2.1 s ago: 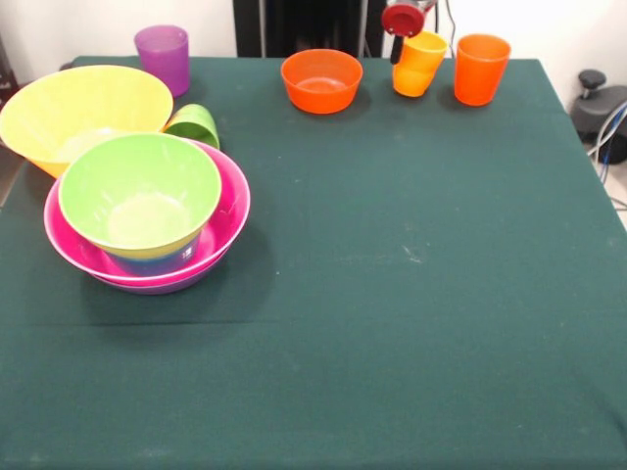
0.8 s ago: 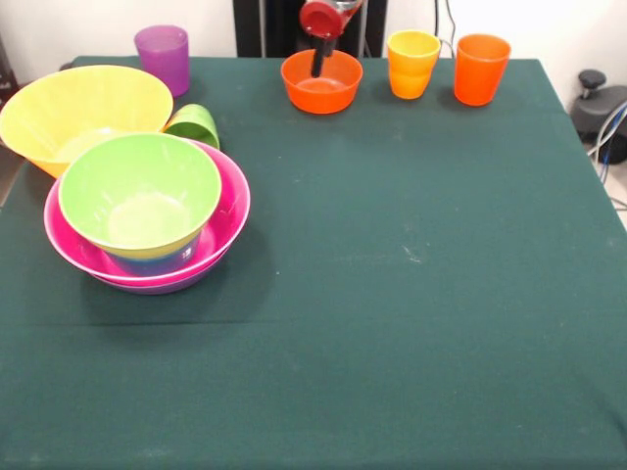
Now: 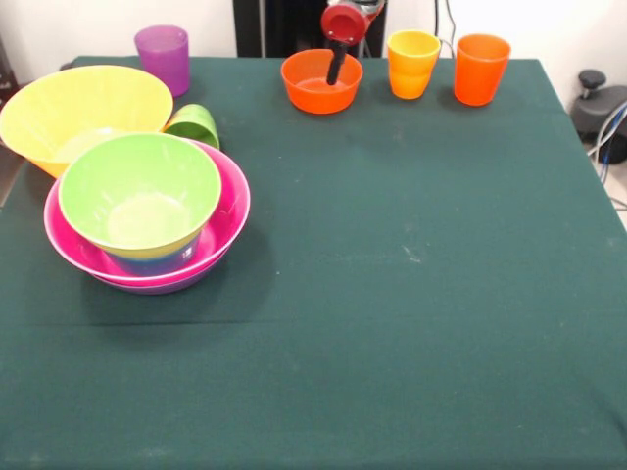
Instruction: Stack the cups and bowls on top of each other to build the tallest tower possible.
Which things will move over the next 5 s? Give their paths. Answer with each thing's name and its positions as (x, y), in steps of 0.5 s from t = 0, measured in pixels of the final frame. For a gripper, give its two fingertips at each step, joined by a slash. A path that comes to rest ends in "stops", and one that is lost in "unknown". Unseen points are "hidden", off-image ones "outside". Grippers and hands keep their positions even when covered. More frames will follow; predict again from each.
robot gripper: (331, 82)/(341, 62) (350, 88)/(358, 68) (352, 85)/(360, 65) (372, 62)/(380, 43) (398, 47)/(398, 28) (419, 46)/(416, 27) (421, 52)/(417, 33) (416, 61)/(412, 42) (406, 66)/(404, 48) (407, 66)/(404, 48) (409, 64)/(407, 42)

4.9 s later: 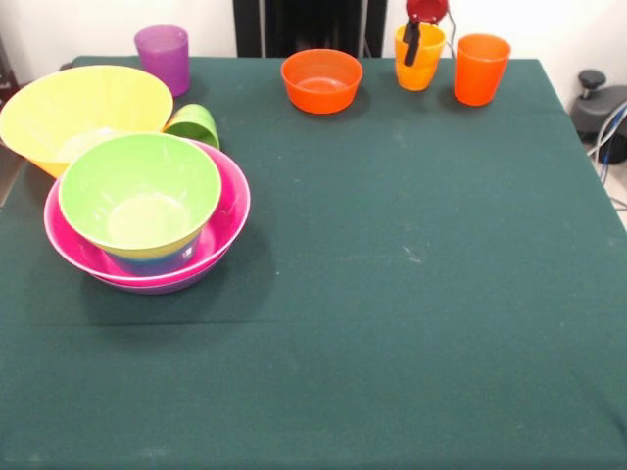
yellow cup: (418, 57) (418, 57) (418, 57) (418, 57) (418, 53) (416, 47) (408, 44) (379, 34) (333, 52) (295, 84) (318, 99)
small orange bowl: (321, 81) (321, 81) (321, 81) (321, 81) (321, 81) (321, 81) (321, 81) (321, 81) (276, 93) (234, 98) (218, 100)
robot gripper: (409, 64)/(407, 42) (410, 64)/(409, 43) (412, 63)/(409, 44) (411, 65)/(409, 44) (408, 65)/(410, 46) (406, 59)/(410, 42) (405, 56)/(408, 39) (374, 46)/(379, 30) (322, 63)/(331, 45) (282, 95)/(294, 75) (308, 112)/(317, 91)

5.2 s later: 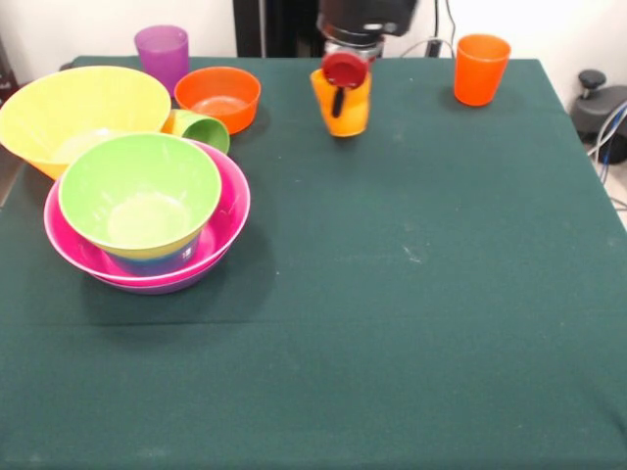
yellow cup: (343, 101) (345, 98) (275, 88) (288, 62) (284, 54) (235, 63) (201, 76) (177, 78) (149, 67) (105, 89) (99, 124)
robot gripper: (335, 116)/(343, 93) (338, 114)/(345, 92) (262, 102)/(273, 79) (275, 78)/(287, 56) (269, 71)/(282, 48) (216, 78)/(232, 54) (180, 91)/(198, 65) (154, 93)/(173, 67) (122, 82)/(144, 56) (76, 104)/(101, 77) (69, 141)/(95, 112)

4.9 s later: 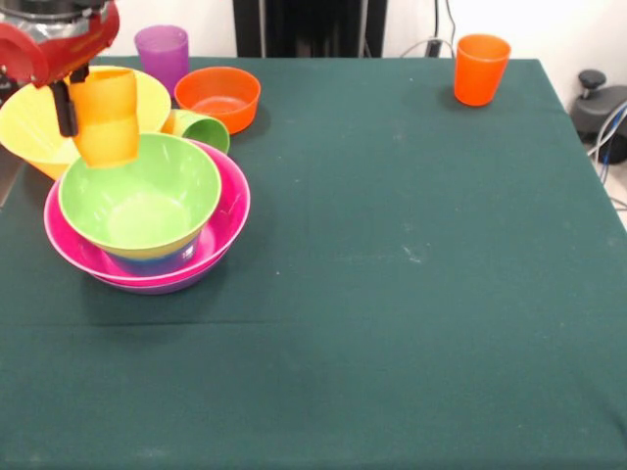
yellow cup: (99, 117) (101, 150) (102, 164) (114, 167) (137, 168) (146, 167) (143, 160) (140, 167) (134, 202) stops
robot gripper: (69, 134)/(95, 105) (71, 168)/(97, 139) (73, 183)/(100, 153) (85, 189)/(111, 159) (110, 190)/(133, 160) (120, 189)/(142, 159) (117, 182)/(139, 151) (113, 173)/(137, 142) (104, 166)/(134, 135) (107, 161)/(138, 129) (108, 160)/(138, 128)

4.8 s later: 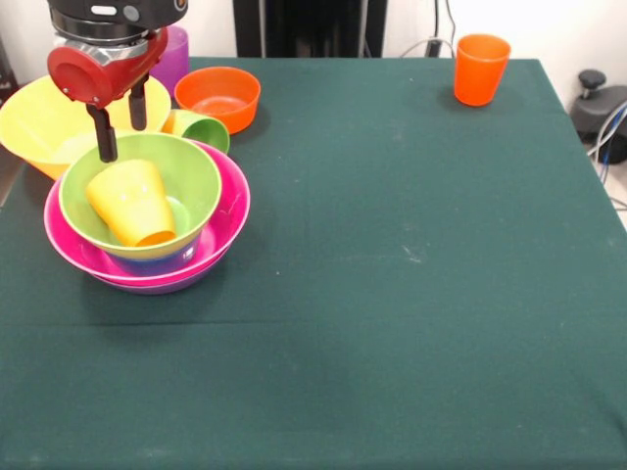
robot gripper: (109, 160)/(139, 127) (106, 160)/(136, 128) (99, 168)/(130, 137) (111, 160)/(141, 130) (130, 140)/(158, 111) (151, 122)/(177, 93) (160, 118)/(178, 89) (189, 122)/(193, 94) (231, 131)/(220, 102) (242, 122)/(225, 97) (168, 71)/(159, 48)

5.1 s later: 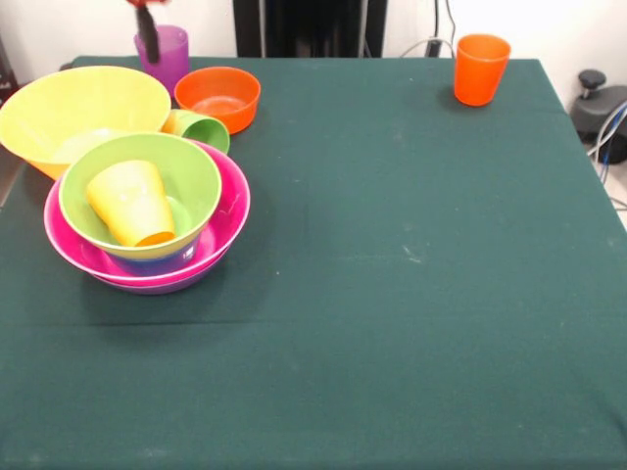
robot gripper: (154, 61)/(146, 38) (156, 44)/(142, 22) (193, 70)/(169, 49) (196, 84)/(165, 69) (216, 97)/(179, 88) (238, 108)/(200, 102) (210, 97)/(169, 94) (177, 80)/(134, 78) (184, 83)/(142, 81) (194, 88)/(153, 86) (199, 91)/(159, 90)

